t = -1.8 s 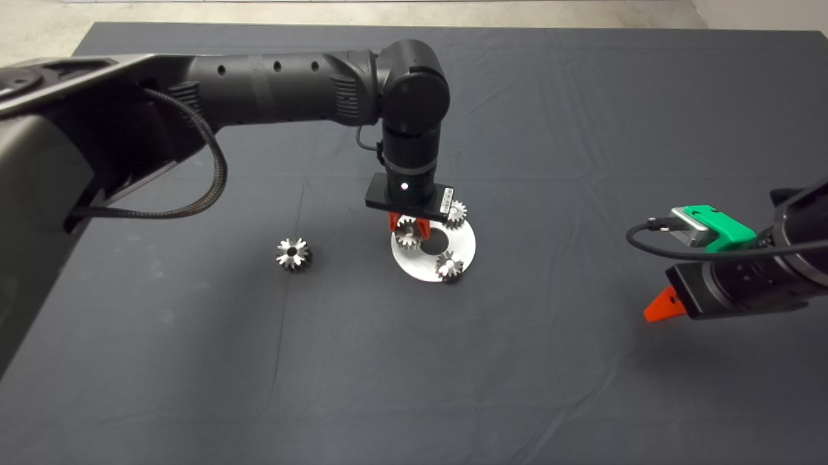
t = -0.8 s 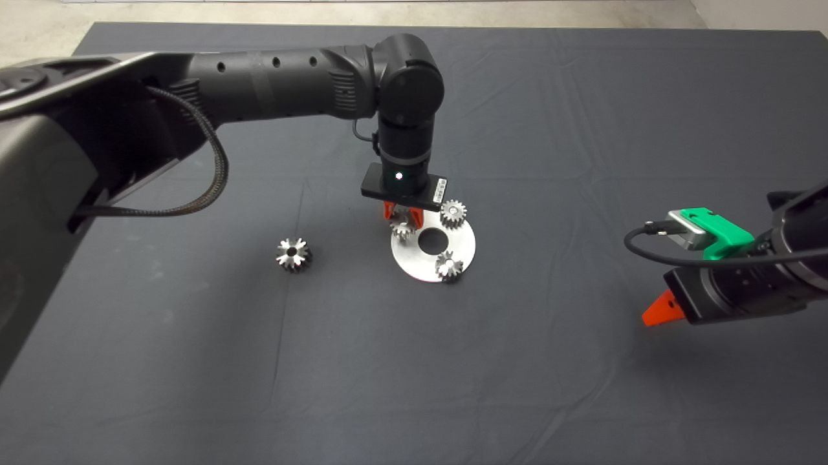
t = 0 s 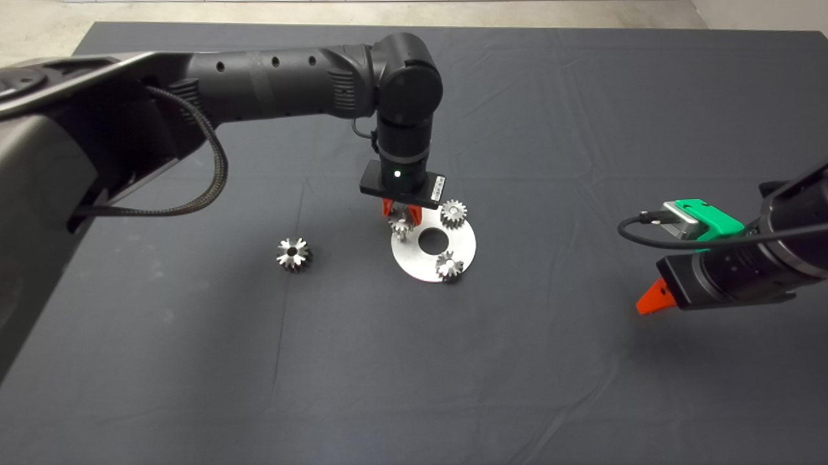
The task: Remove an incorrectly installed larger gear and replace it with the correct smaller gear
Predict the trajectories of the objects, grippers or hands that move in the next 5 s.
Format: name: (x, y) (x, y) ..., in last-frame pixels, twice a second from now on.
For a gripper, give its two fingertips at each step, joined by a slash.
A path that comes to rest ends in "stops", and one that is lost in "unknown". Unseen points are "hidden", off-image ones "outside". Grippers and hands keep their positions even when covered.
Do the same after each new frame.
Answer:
robot's left gripper: (399, 218)/(411, 220) (399, 226)/(410, 228) (400, 229)/(412, 231) (398, 224)/(410, 226) (396, 220)/(408, 222) (396, 221)/(408, 222) (397, 223)/(408, 225) (398, 227)/(409, 228) (397, 231)/(409, 233) (398, 241)/(409, 242) (399, 241)/(409, 242)
robot's right gripper: (648, 312)/(690, 309) (647, 309)/(689, 307) (647, 308)/(689, 306) (647, 308)/(689, 306) (647, 308)/(689, 306) (647, 308)/(689, 306) (647, 306)/(689, 303) (647, 302)/(688, 299) (647, 298)/(688, 295) stops

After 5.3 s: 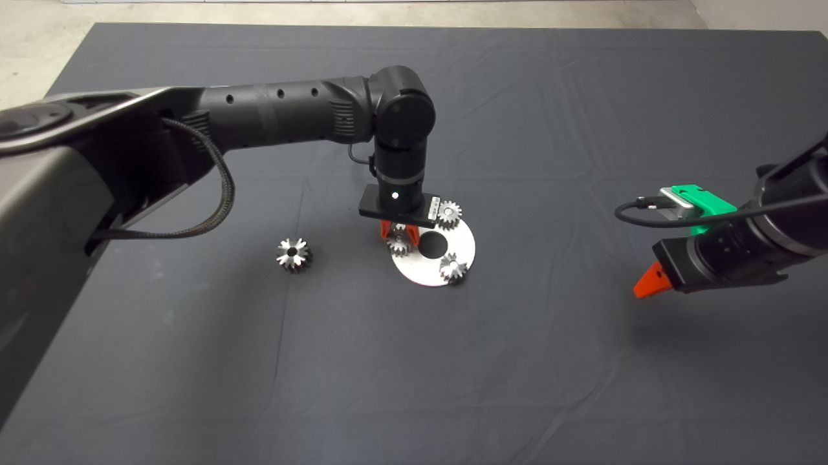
robot's left gripper: (399, 240)/(409, 242) (398, 240)/(409, 242) (396, 240)/(412, 242) (393, 246)/(415, 249) (387, 234)/(417, 239) (379, 213)/(417, 219) (338, 198)/(383, 202) (277, 198)/(333, 201) (289, 217)/(347, 223) (303, 260)/(367, 267) (299, 313)/(371, 323)
robot's right gripper: (645, 296)/(686, 293) (645, 296)/(686, 293) (643, 296)/(684, 293) (643, 296)/(683, 293) (642, 296)/(682, 293) (642, 294)/(682, 291) (622, 283)/(662, 280) (580, 260)/(618, 256) (549, 267)/(586, 261) (506, 287)/(544, 278) (483, 325)/(523, 311)

